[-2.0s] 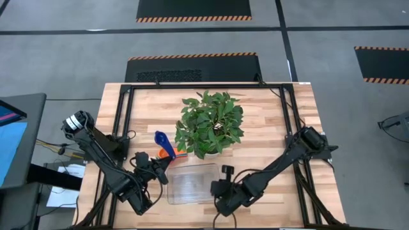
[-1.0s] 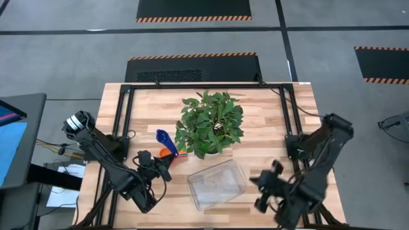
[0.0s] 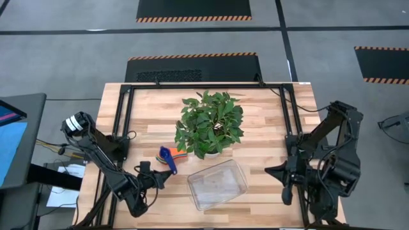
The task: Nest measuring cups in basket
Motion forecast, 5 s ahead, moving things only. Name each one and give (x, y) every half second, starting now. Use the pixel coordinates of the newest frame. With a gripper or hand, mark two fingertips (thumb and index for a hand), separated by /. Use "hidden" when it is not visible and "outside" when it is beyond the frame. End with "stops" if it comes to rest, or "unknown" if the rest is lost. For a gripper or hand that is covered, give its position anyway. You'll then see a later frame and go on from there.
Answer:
robot's left gripper: (173, 171)/(173, 171) (174, 169)/(174, 169) (174, 170)/(174, 170) (173, 170)/(174, 170) (173, 174)/(175, 174) (173, 195)/(173, 197) (172, 176)/(172, 176) (176, 174)/(176, 174) (183, 160)/(183, 160) (184, 159)/(184, 159) (166, 150)/(166, 150)

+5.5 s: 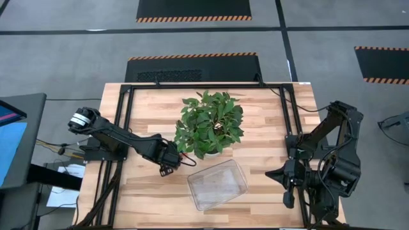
stack of colorful measuring cups: (169, 155) (168, 168) (167, 180) stops
robot's left gripper: (166, 157)/(166, 157) (169, 169)/(169, 169) (164, 188)/(164, 188) (159, 167)/(159, 167) (165, 167)/(165, 167) (169, 170)/(169, 170) (174, 169)/(174, 169) (171, 167)/(171, 167) (174, 166)/(174, 166) (176, 167)/(176, 167) (181, 169)/(181, 169)

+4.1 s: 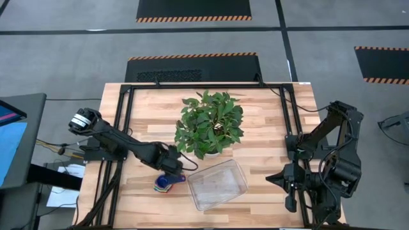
robot's left gripper: (173, 164)/(173, 164) (179, 168)/(179, 168) (177, 166)/(177, 166) (184, 176)/(184, 176) (180, 176)/(180, 176) (179, 197)/(179, 197) (180, 202)/(180, 202) (182, 186)/(182, 186) (167, 188)/(167, 188) (166, 203)/(167, 206) (162, 192)/(166, 205)

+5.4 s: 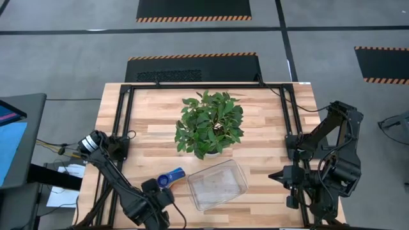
robot's left gripper: (161, 196)/(166, 211) (162, 193)/(168, 208) (168, 213)/outside (158, 191)/(167, 204) (166, 198)/(168, 213) (164, 194)/(165, 210) (161, 186)/(163, 200) (165, 184)/(167, 199) (162, 185)/(165, 198) (162, 179)/(165, 192) (166, 180)/(169, 190)

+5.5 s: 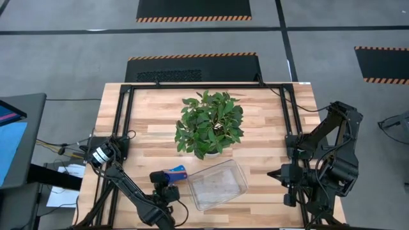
dark blue measuring cup: (171, 176) (168, 178) (165, 180) (167, 185) (169, 185) (180, 175) (197, 168) (214, 174) (217, 180) stops
stack of colorful measuring cups: (169, 178) (166, 179) (163, 181) (164, 185) (166, 185) (177, 175) (195, 169) (211, 174) (215, 180) stops
robot's left gripper: (168, 184)/(169, 188) (164, 186)/(165, 190) (162, 187)/(163, 192) (163, 192)/(165, 197) (165, 192)/(167, 196) (171, 183)/(172, 188) (192, 174)/(194, 179) (209, 181)/(211, 186) (213, 186)/(214, 191) (211, 187)/(212, 191) (212, 183)/(214, 194)

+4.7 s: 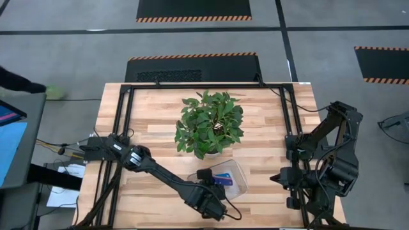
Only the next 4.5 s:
dark blue measuring cup: (217, 181) (216, 181) (215, 181) (215, 181) (206, 185) (195, 190) (184, 195) (176, 196) stops
stack of colorful measuring cups: (214, 181) (214, 181) (213, 182) (213, 182) (204, 186) (193, 191) (182, 195) (174, 197) stops
clear plastic basket: (217, 185) (217, 185) (217, 185) (217, 185) (206, 189) (191, 195) (177, 200) (167, 202) stops
passerby's hand: outside (56, 22)/(56, 26) (79, 65)/(77, 70) (212, 32)/(212, 37) outside outside outside outside outside outside
robot's left gripper: (212, 186)/(213, 192) (214, 184)/(215, 197) (186, 191)/(189, 205) (163, 195)/(164, 206) (142, 185)/(143, 186) (141, 181)/(141, 182) (139, 178)/(139, 178) (137, 172)/(137, 173) (109, 194)/(109, 194) (129, 173)/(129, 173)
robot's right gripper: (269, 179)/(269, 178) (271, 181)/(271, 180) (272, 182)/(272, 181) (263, 174)/(264, 173) (253, 162)/(253, 162) (232, 176)/(232, 176) (209, 196)/(209, 196) (202, 212)/(203, 211) outside outside

